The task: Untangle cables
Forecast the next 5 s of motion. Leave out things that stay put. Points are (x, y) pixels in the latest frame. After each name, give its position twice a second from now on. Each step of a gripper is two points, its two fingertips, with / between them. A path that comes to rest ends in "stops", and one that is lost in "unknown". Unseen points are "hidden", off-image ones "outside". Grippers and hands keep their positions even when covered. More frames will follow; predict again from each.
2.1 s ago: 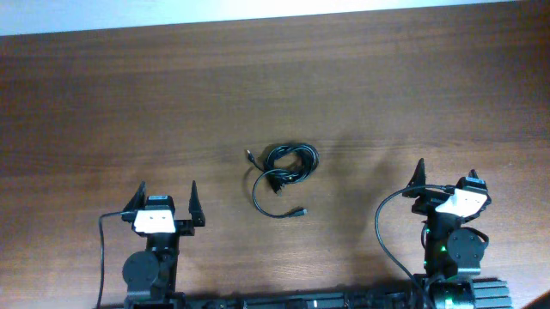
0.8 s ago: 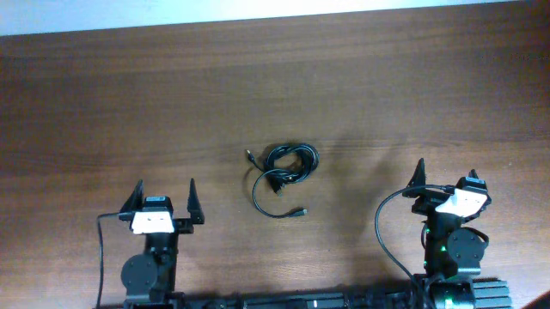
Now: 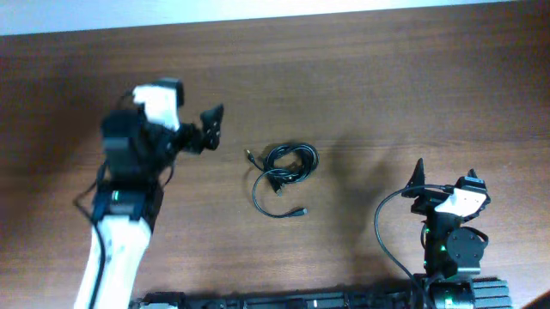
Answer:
black cable: (284, 175) (284, 175) (284, 175) (278, 145) (271, 110) (267, 118) (273, 130) (271, 130) (281, 132) (283, 138) (283, 156)
black cable: (290, 164) (290, 164) (290, 164) (283, 137) (274, 102) (268, 111) (272, 123) (269, 122) (283, 126) (286, 133) (284, 154)
black cable: (288, 163) (288, 163) (288, 163) (284, 136) (274, 99) (268, 110) (272, 121) (269, 117) (286, 119) (290, 125) (288, 146)
robot's left gripper: (178, 99)/(220, 106) (252, 80)/(285, 98) (270, 141)/(284, 155) (234, 118)/(234, 118) (266, 105)/(267, 105) (247, 135)/(248, 135) (257, 140)/(257, 140) (262, 123)/(262, 123) (295, 126)/(295, 126) (256, 117)/(256, 117) (247, 108)/(267, 128)
robot's right gripper: (421, 160)/(468, 170) (421, 161)/(468, 170) (421, 161)/(468, 170) (421, 161)/(468, 170) (356, 151)/(375, 149) (254, 171)/(275, 153) (259, 168)/(259, 168) (288, 140)/(288, 140) (300, 137)/(300, 137) (303, 142)/(313, 136) (304, 155)/(304, 155)

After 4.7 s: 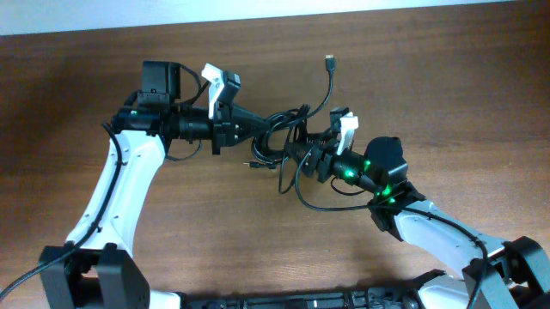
black cable: (282, 141) (284, 167) (265, 165) (245, 163) (239, 164) (213, 160) (229, 164) (245, 167) (246, 168) (232, 130) (244, 135)
black cable: (284, 137) (284, 165) (265, 163) (245, 162) (241, 158) (216, 148) (235, 157) (253, 166) (253, 167) (244, 127) (254, 131)
black cable: (289, 129) (287, 157) (265, 155) (243, 153) (240, 151) (218, 144) (236, 156) (253, 166) (253, 167) (242, 126) (253, 130)
robot's left gripper: (269, 124)/(269, 124) (257, 105)/(286, 133) (297, 132)/(309, 145) (225, 111)/(226, 111) (280, 125)/(281, 125) (195, 110)/(195, 110) (224, 130)/(257, 127) (204, 181)/(234, 160) (212, 187)/(232, 172) (215, 136)/(215, 136) (234, 158)/(234, 157)
robot's right gripper: (285, 147)/(298, 137) (303, 174)/(303, 174) (299, 178)/(299, 178) (313, 156)/(327, 156) (273, 169)/(273, 169) (303, 170)/(303, 170) (281, 178)/(312, 159) (284, 178)/(317, 160) (286, 181)/(319, 164) (270, 201)/(297, 186) (263, 157)/(278, 155)

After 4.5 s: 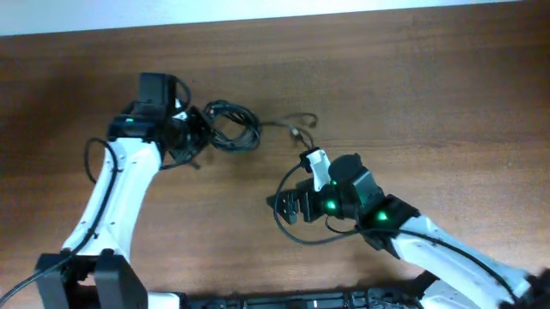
black cable: (232, 130) (244, 135) (257, 140) (268, 147) (275, 162) (283, 176) (271, 168) (259, 160) (280, 160) (249, 170) (253, 172)
black cable: (244, 127) (254, 131) (265, 136) (274, 142) (279, 155) (284, 169) (271, 159) (259, 149) (277, 148) (253, 153) (254, 151)
black cable: (242, 126) (253, 130) (264, 134) (274, 140) (276, 151) (278, 163) (268, 154) (257, 145) (275, 144) (251, 148) (243, 141)
robot's left gripper: (215, 136)/(215, 136) (234, 158)/(234, 157) (235, 150)/(235, 150) (250, 147)/(250, 147) (212, 130)/(212, 130) (268, 167)/(268, 167) (230, 140)/(261, 144) (199, 167)/(223, 151) (255, 147)/(256, 146) (188, 126)/(220, 107) (185, 175)/(227, 172)
robot's right gripper: (270, 201)/(297, 186) (263, 157)/(278, 155) (276, 159)/(289, 172) (291, 152)/(301, 157) (307, 150)/(327, 149) (289, 156)/(304, 138) (302, 149)/(302, 149) (327, 129)/(327, 129) (306, 158)/(333, 151) (350, 135)/(379, 144) (301, 151)/(325, 140)

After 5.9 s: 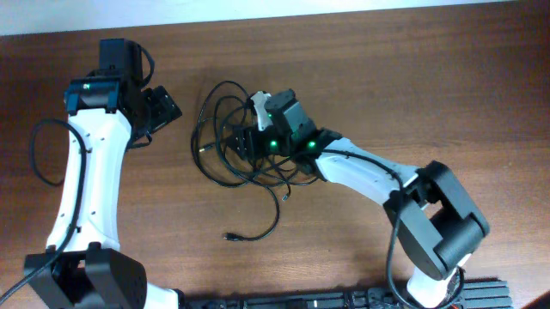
black cable: (256, 172) (253, 161) (371, 90) (428, 79) (486, 67) (495, 76) (498, 79) stops
black cable: (246, 144) (242, 143) (256, 137) (255, 137) (254, 137) (254, 137) (254, 137) (263, 131) (288, 136) (315, 170) (302, 152)
black cable: (234, 137) (233, 137) (247, 134) (247, 134) (247, 134) (247, 134) (247, 134) (258, 127) (282, 120) (299, 129) (296, 127)
robot's right gripper: (227, 140)/(246, 134) (208, 164)/(223, 157) (358, 34)/(358, 34) outside (476, 60)/(510, 69) (305, 57)/(340, 43) (217, 189)/(230, 166) (218, 172)/(218, 171) (300, 116)/(301, 116) (270, 181)/(289, 150) (260, 165)/(269, 158)

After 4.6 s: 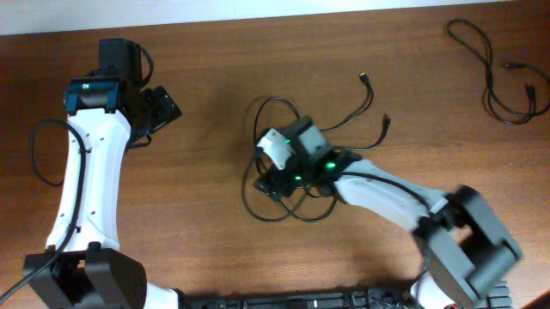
black cable: (315, 170) (299, 147) (287, 129) hidden (520, 170) (517, 173) (513, 174) (509, 163) (512, 160) (517, 158) (520, 157)
robot's right gripper: (255, 183)/(274, 158) (261, 166)/(270, 159) (315, 49)/(316, 48) (531, 22)/(531, 22) outside outside (534, 142)/outside (473, 172)/(485, 183) (503, 156)/(503, 156) (401, 78)/(425, 95) (291, 141)/(311, 112)

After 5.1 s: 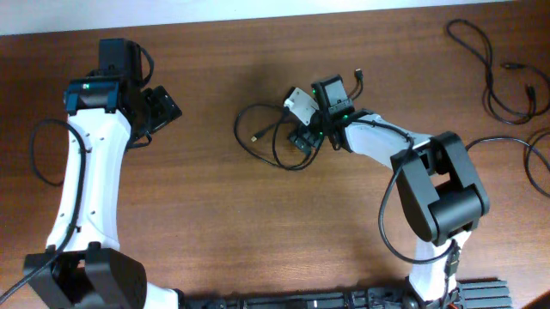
black cable: (290, 126) (309, 111) (343, 106) (365, 112) (361, 117) (362, 118) (361, 118) (364, 119) (395, 80) (397, 74) (396, 75)
robot's right gripper: (291, 135)/(311, 105) (326, 104)/(326, 104) (394, 96)/(395, 96) (389, 113)/(414, 140) (417, 116)/(417, 116) (333, 128)/(366, 107) (372, 118)/(373, 118) (371, 119)/(386, 109) (402, 34)/(403, 34) (416, 57)/(454, 55) (444, 135)/(502, 137)

